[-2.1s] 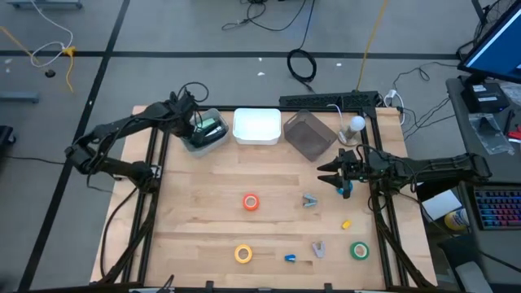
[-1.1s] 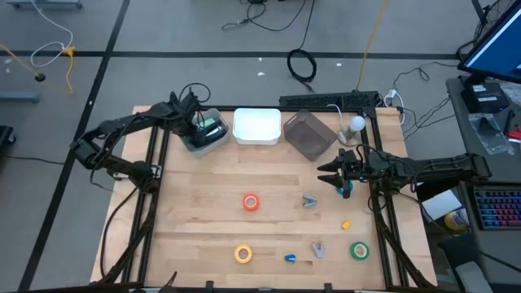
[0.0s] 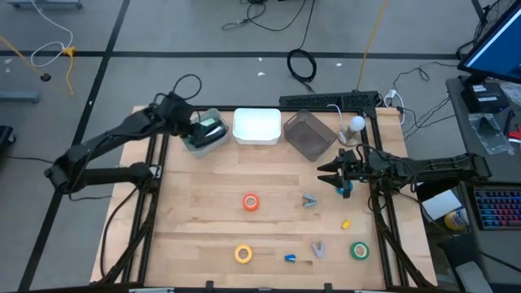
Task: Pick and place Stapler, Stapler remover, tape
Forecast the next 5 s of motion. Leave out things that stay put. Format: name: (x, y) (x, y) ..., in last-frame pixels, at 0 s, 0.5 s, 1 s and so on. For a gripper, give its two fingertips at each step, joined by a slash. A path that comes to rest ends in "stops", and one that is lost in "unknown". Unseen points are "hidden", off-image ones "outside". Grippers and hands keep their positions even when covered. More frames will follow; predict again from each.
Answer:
robot's left gripper: (202, 129)/(207, 131) (220, 138)/(223, 142) (227, 151)/(228, 157) (228, 161)/(229, 169) (217, 166)/(216, 173) (211, 169)/(210, 175) stops
robot's right gripper: (317, 176)/(317, 169) (317, 176)/(317, 169) (318, 176)/(317, 169) (323, 185)/(320, 179) (324, 196)/(322, 191) (336, 215)/(333, 211) (352, 229)/(349, 225) (352, 226)/(349, 221) stops

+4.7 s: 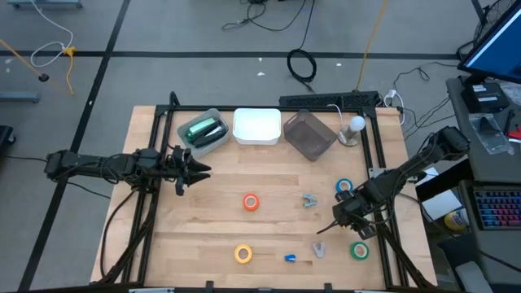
yellow staple remover: (346, 225) (346, 225) (346, 225) (346, 225) (337, 222) (325, 219) (309, 210) (287, 194) (265, 178) (253, 168) (251, 167)
robot's left gripper: (211, 169)/(210, 175) (211, 169)/(210, 175) (211, 169)/(210, 175) (211, 169)/(210, 175) (211, 169)/(210, 175) (211, 167)/(209, 173) (209, 163)/(206, 169) (209, 157)/(207, 163) (216, 160)/(215, 167) (227, 166)/(226, 174) (245, 167)/(245, 175)
robot's right gripper: (351, 229)/(346, 220) (350, 227)/(346, 219) (349, 225)/(346, 220) (348, 223)/(346, 220) (345, 224)/(344, 221) (337, 225)/(336, 223) (307, 211)/(307, 208) (285, 192)/(285, 189) (262, 177)/(262, 175) (250, 169)/(250, 166) (250, 170)/(250, 167)

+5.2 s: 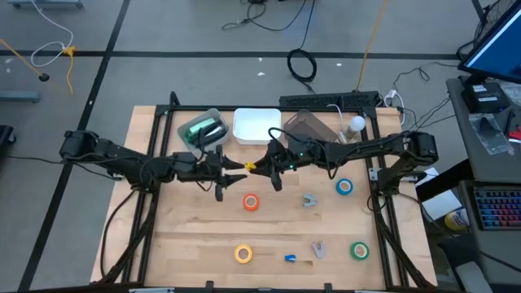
yellow staple remover: (251, 167) (251, 167) (251, 167) (251, 168) (251, 168) (251, 168) (251, 168) (251, 168) (248, 169) (232, 160) hidden
robot's left gripper: (247, 167)/(247, 176) (246, 164)/(247, 173) (246, 163)/(247, 172) (246, 163)/(247, 171) (252, 164)/(254, 172) (252, 164)/(254, 172) (253, 167)/(253, 170) (253, 166)/(253, 170) (252, 168)/(252, 171) (235, 157)/(237, 160) (216, 141)/(218, 144)
robot's right gripper: (250, 170)/(250, 168) (250, 173)/(250, 170) (250, 172)/(250, 170) (250, 172)/(250, 170) (250, 171)/(250, 169) (250, 171)/(250, 168) (250, 172)/(251, 169) (250, 172)/(251, 167) (254, 176)/(254, 168) (258, 180)/(259, 172) (258, 177)/(258, 169)

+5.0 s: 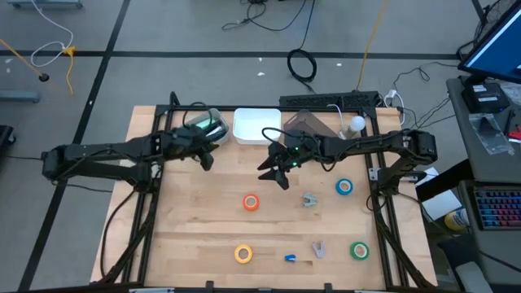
robot's left gripper: (216, 141)/(218, 144) (204, 137)/(206, 140) (200, 141)/(202, 143) (198, 137)/(201, 140) (191, 142)/(193, 145) (191, 144)/(193, 147) (193, 143)/(196, 148) (194, 137)/(197, 143) (203, 129)/(206, 134) (218, 140)/(219, 147) (225, 171)/(222, 180)
robot's right gripper: (258, 177)/(258, 169) (260, 170)/(260, 162) (289, 159)/(288, 150) (304, 156)/(303, 148) (305, 157)/(304, 149) (305, 148)/(306, 141) stops

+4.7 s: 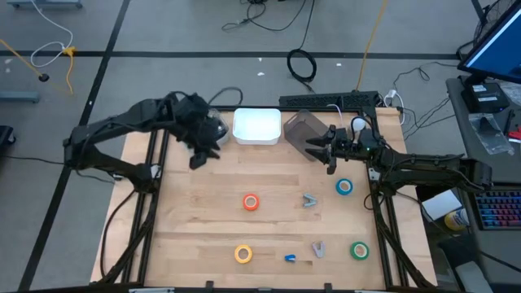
robot's left gripper: (220, 150)/(220, 158) (232, 187)/(228, 195) (264, 204)/(263, 213) (261, 200)/(262, 209) (235, 193)/(235, 201) (217, 192)/(217, 200) (211, 192)/(210, 200) stops
robot's right gripper: (305, 148)/(305, 141) (305, 148)/(305, 141) (304, 150)/(305, 143) (308, 173)/(304, 164) (309, 206)/(305, 196) (302, 243)/(297, 232) (293, 260)/(290, 249) (294, 265)/(293, 255) (292, 263)/(292, 252) (291, 267)/(290, 257) (291, 263)/(291, 255)

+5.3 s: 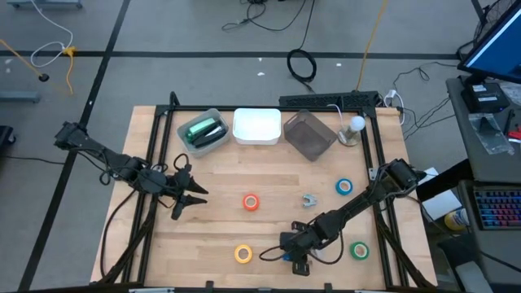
blue staple remover: (288, 257) (282, 245) (274, 223) (252, 192) (243, 174) (243, 164) (243, 157) stops
robot's left gripper: (209, 194)/(207, 202) (209, 194)/(207, 202) (212, 189)/(210, 197) (215, 185)/(214, 193) (227, 166)/(228, 174) (233, 157)/(235, 164) (237, 153)/(239, 159) (241, 153)/(243, 160) (243, 151)/(246, 157) stops
robot's right gripper: (290, 256)/(291, 250) (287, 246)/(287, 244) (277, 223)/(277, 221) (251, 195)/(251, 192) (242, 171)/(242, 169) (245, 157)/(246, 155) (245, 157)/(246, 154) (245, 157)/(246, 154) (245, 157)/(246, 154) (245, 157)/(246, 154) (249, 162)/(251, 154)

